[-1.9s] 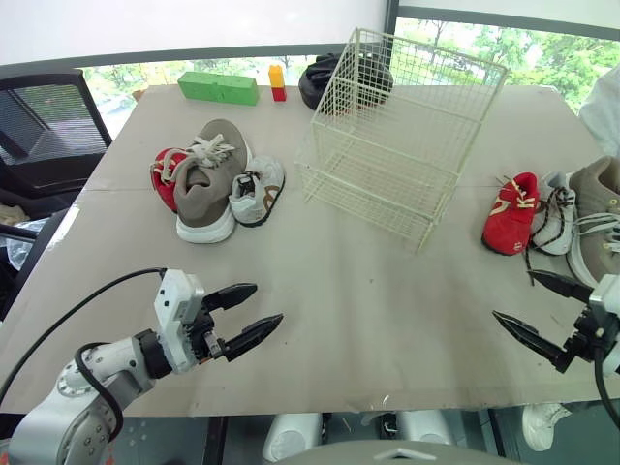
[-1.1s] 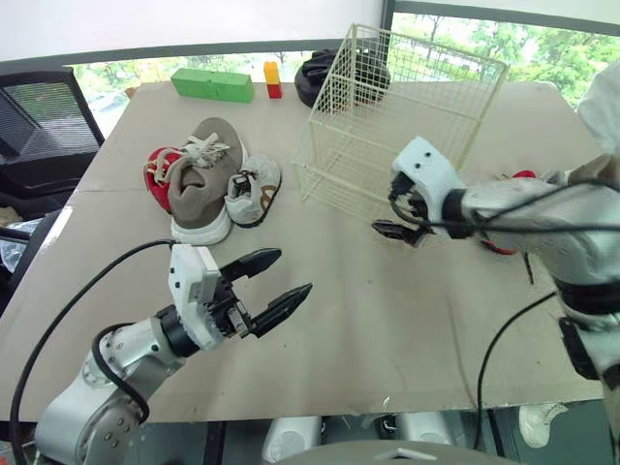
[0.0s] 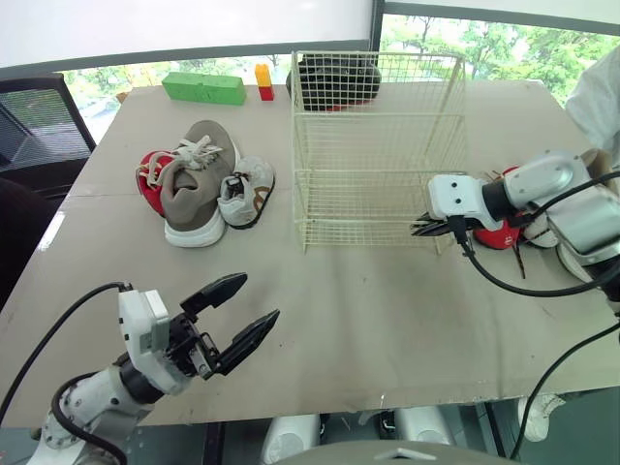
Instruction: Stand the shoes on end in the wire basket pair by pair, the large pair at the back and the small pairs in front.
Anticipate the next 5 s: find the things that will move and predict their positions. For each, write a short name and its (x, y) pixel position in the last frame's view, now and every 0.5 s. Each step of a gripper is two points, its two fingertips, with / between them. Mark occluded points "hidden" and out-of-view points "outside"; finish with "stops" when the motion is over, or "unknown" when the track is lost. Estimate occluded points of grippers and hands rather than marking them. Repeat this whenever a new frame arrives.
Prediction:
cream wire basket: (378, 148) (375, 148) (380, 148) (386, 148) (385, 150) (385, 149) (389, 149) (392, 149) (388, 148) stops
large grey sneaker: (199, 184) (199, 184) (203, 182) (207, 180) (211, 182) (209, 182) (213, 181) (219, 181) (200, 146) (250, 86) (373, 53)
large grey sneaker: (596, 221) (596, 221) (600, 222) (604, 224) stops
small white shoe: (247, 193) (247, 193) (251, 191) (256, 190) (258, 191) (257, 191) (260, 190) (265, 191) (267, 192) (264, 191) (261, 191)
small white shoe: (542, 207) (542, 207) (546, 210) (551, 212) (551, 213) (552, 213) (555, 214) (558, 216) (554, 214) (553, 211) (555, 208)
small red shoe: (162, 183) (162, 183) (167, 181) (172, 179) (176, 181) (172, 180) (174, 179) (176, 178) (172, 178) (167, 178) (165, 178)
left gripper: (247, 276)/(279, 311) (249, 259)/(282, 293) (204, 224)/(245, 245) (159, 190)/(208, 197) (177, 190)/(207, 193) (178, 199)/(214, 201) (184, 201)/(214, 201) (190, 200)/(210, 198) (165, 171)/(183, 169) (191, 101)/(214, 115) (289, 50)/(304, 97)
right gripper: (411, 224)/(411, 233) (413, 220)/(414, 230) (415, 201)/(401, 239) (418, 182)/(388, 248) (418, 190)/(386, 254) (409, 197)/(379, 259) (408, 201)/(379, 263) (408, 202)/(381, 264) (410, 169)/(383, 234) (411, 74)/(389, 129) (412, 0)/(399, 26)

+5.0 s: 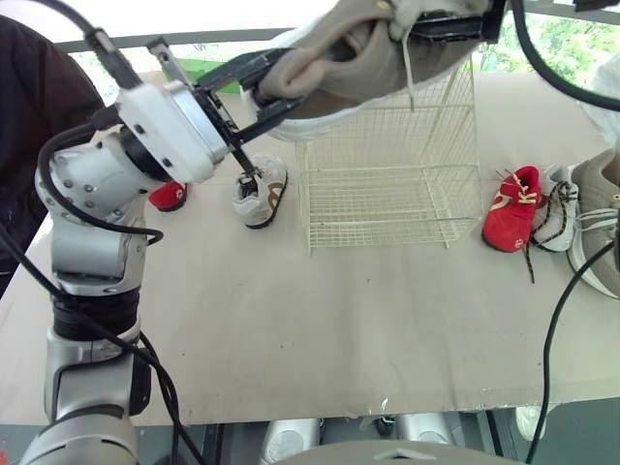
cream wire basket: (387, 144) (384, 143) (384, 142) (384, 142) (379, 143) stops
large grey sneaker: (373, 53) (376, 44) (389, 31) (396, 28) (384, 43) (373, 39) (333, 19) (336, 34) (351, 58) (345, 67) (340, 76)
left gripper: (289, 50)/(304, 97) (244, 28)/(287, 42) (246, 49)/(284, 44) (310, 86)/(319, 82) (344, 64)/(356, 60) (333, 45)/(344, 42) (302, 8)/(312, 7) (287, 21)/(310, 39) (276, 47)/(314, 88) (324, 105)/(355, 144) (372, 162)/(397, 200)
right gripper: (412, 0)/(399, 26) (412, 3)/(405, 22) (421, 3)/(419, 12) (426, 3)/(423, 7) (412, 7)/(407, 17) (430, 41)/(414, 62) (477, 131)/(432, 174) (511, 147)/(461, 196) (542, 145)/(492, 195) (563, 172)/(532, 211) (583, 199)/(572, 227)

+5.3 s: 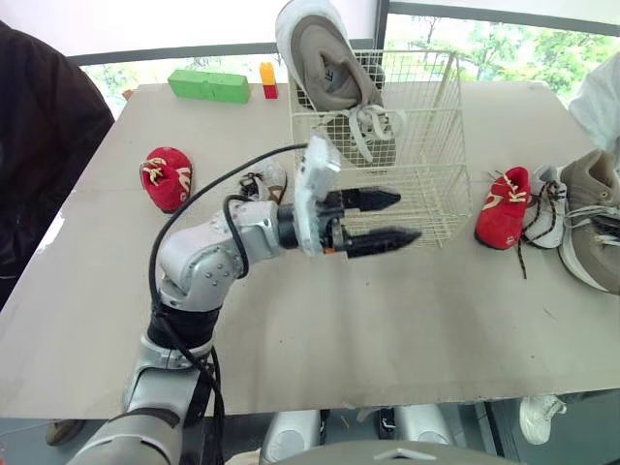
cream wire basket: (378, 146) (372, 147) (364, 147) (360, 146) (360, 143) (369, 142) (370, 146) (368, 150) (366, 148) (363, 146) (361, 145)
large grey sneaker: (337, 81) (331, 82) (324, 83) (317, 84) (315, 81) (321, 78) (325, 82) (328, 88) (324, 86) (319, 84) (315, 82)
large grey sneaker: (597, 221) (592, 219) (585, 215) (588, 165) (569, 44) (435, 10) (399, 17) (387, 29) (382, 27) stops
small white shoe: (262, 194) (257, 196) (251, 198) (248, 199) (247, 199) (250, 194) (253, 195) (255, 199) (251, 199) (248, 199) (244, 200)
small white shoe: (544, 207) (539, 205) (531, 202) (528, 200) (530, 197) (537, 198) (536, 202) (533, 205) (530, 203) (528, 201) (526, 200)
small red shoe: (166, 180) (160, 184) (153, 187) (149, 190) (149, 189) (151, 185) (155, 186) (158, 188) (154, 189) (149, 191) (145, 191)
left gripper: (401, 197)/(421, 233) (421, 212)/(441, 257) (420, 212)/(441, 258) (419, 203)/(440, 249) (399, 180)/(425, 217) (346, 154)/(382, 180) (326, 148)/(366, 171) (314, 144)/(356, 167) (315, 146)/(356, 168) stops
right gripper: (596, 215)/(596, 236) (592, 206)/(588, 229) (592, 192)/(582, 224) (607, 138)/(591, 169) (593, 24)/(584, 36) (458, 0)/(445, 6) (424, 11)/(410, 22) (415, 24)/(399, 44) (412, 32)/(396, 48) (409, 39)/(393, 52) (417, 37)/(402, 47)

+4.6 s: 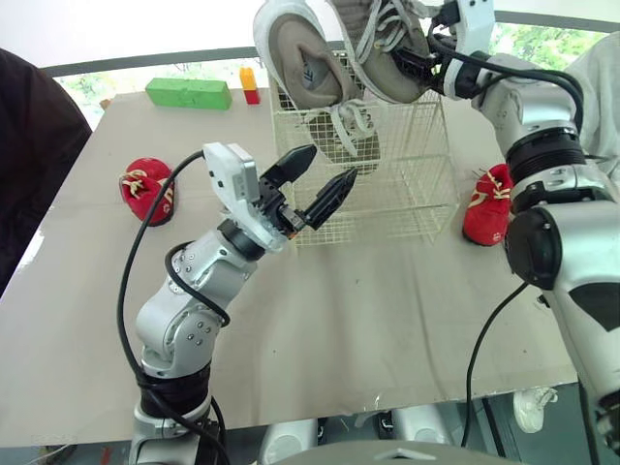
cream wire basket: (362, 145) (360, 145) (359, 145) (361, 145) (364, 147) (363, 147) (370, 146) (374, 146) stops
large grey sneaker: (376, 24) (379, 24) (380, 24) (379, 33) (374, 49) (371, 54) (395, 69) (404, 74) stops
small white shoe: (247, 200) (244, 200) (242, 198) (242, 198) (246, 198) (247, 199) (253, 196) (257, 195) (260, 194) (247, 183) (262, 185)
small white shoe: (527, 201) (526, 200) (526, 200) (527, 200) (530, 202) (529, 202) (538, 204) (542, 206) stops
small red shoe: (148, 191) (144, 192) (142, 191) (142, 190) (146, 189) (146, 189) (154, 185) (159, 182) stops
left gripper: (316, 147)/(356, 170) (315, 151)/(356, 172) (314, 154)/(354, 175) (311, 160)/(350, 182) (297, 184)/(329, 217) (283, 185)/(311, 222) (287, 186)/(313, 220) (246, 198)/(277, 214) (225, 207)/(251, 209) (231, 199)/(241, 199) (223, 211)/(231, 219)
right gripper: (409, 41)/(392, 53) (419, 36)/(404, 46) (425, 34)/(411, 41) (428, 44)/(412, 51) (432, 62)/(414, 68) (436, 81)/(405, 88) (459, 107)/(423, 132) (452, 164)/(425, 212) (435, 207)/(415, 268) (412, 204)/(389, 264) (377, 143)/(363, 212)

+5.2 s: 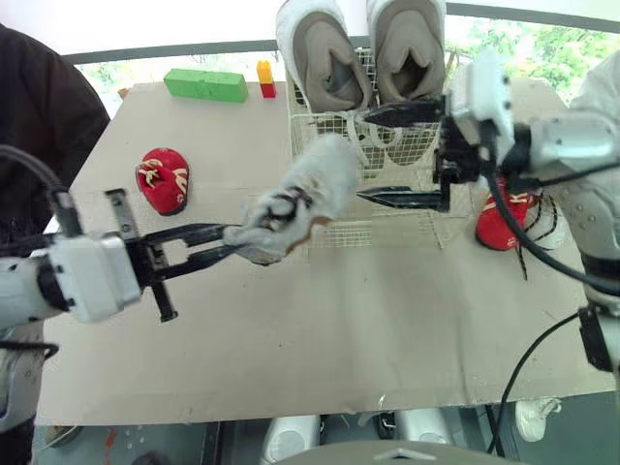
large grey sneaker: (331, 81) (325, 80) (314, 82) (323, 82) (324, 81) (322, 80) (320, 80) (324, 80) (326, 80) (319, 79) (317, 80)
large grey sneaker: (407, 73) (402, 72) (392, 72) (399, 72) (400, 72) (398, 71) (396, 71) (399, 71) (401, 72) (395, 71) (393, 71)
small white shoe: (294, 201) (360, 211) (377, 197) (345, 171) (334, 161) (332, 156) (330, 151) (332, 151) (334, 152) (328, 152) (327, 152)
small red shoe: (163, 181) (156, 181) (149, 185) (157, 182) (158, 181) (156, 182) (154, 182) (156, 181) (158, 181) (153, 183) (152, 184)
left gripper: (238, 228)/(244, 242) (304, 220)/(302, 235) (263, 182)/(278, 210) (307, 184)/(319, 193) (318, 171)/(326, 183) (315, 152)/(322, 174) (313, 132)/(317, 165) (347, 123)/(359, 156) (387, 134)/(408, 169) (407, 201)/(426, 251) (409, 200)/(427, 252)
right gripper: (362, 117)/(356, 194) (361, 179)/(376, 234) (385, 175)/(384, 201) (363, 172)/(355, 181) (388, 174)/(372, 193) (427, 177)/(402, 213) (467, 181)/(433, 233) (516, 185)/(475, 226) (553, 189)/(516, 212) (539, 195)/(536, 201) (542, 192)/(539, 198)

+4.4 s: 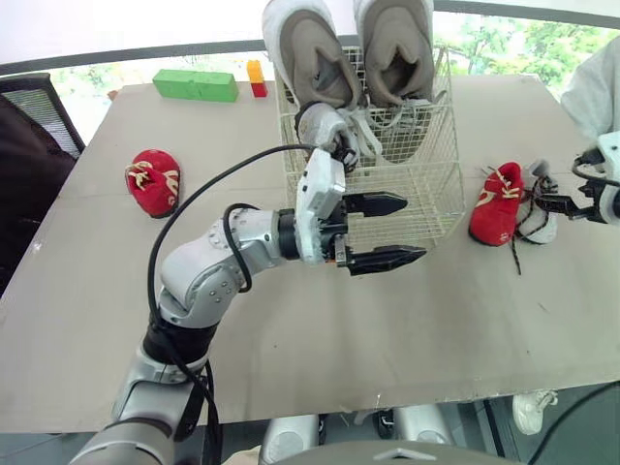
cream wire basket: (368, 143) (367, 144) (365, 144) (363, 144) (364, 144) (365, 144) (366, 143) (358, 148) (368, 148) (378, 148) (383, 147)
large grey sneaker: (320, 79) (318, 80) (316, 80) (314, 80) (315, 80) (316, 80) (317, 79) (307, 83) (318, 84) (329, 82) (336, 80)
large grey sneaker: (395, 71) (393, 71) (391, 71) (389, 71) (390, 71) (391, 71) (392, 71) (376, 74) (388, 75) (402, 74) (410, 74)
small white shoe: (328, 152) (327, 152) (326, 153) (325, 153) (325, 153) (326, 153) (327, 153) (320, 157) (327, 158) (335, 157) (341, 156)
small white shoe: (537, 201) (537, 201) (537, 200) (538, 200) (514, 151) (491, 102) (467, 53) (417, 112) (415, 145) (424, 150) (430, 150)
left gripper: (407, 201)/(426, 251) (409, 200)/(427, 252) (411, 199)/(427, 252) (413, 198)/(427, 253) (379, 192)/(398, 242) (346, 187)/(368, 232) (312, 181)/(339, 222) (269, 201)/(298, 233) (202, 204)/(237, 212) (165, 196)/(193, 195) (151, 190)/(169, 187)
right gripper: (539, 196)/(535, 201) (542, 193)/(539, 199) (544, 190)/(542, 196) (547, 187)/(546, 193) (530, 141)/(522, 145) (513, 95)/(499, 97) (496, 48)/(475, 48) (444, 114)/(408, 123) (446, 152)/(403, 185) (449, 173)/(415, 222) (447, 182)/(421, 240)

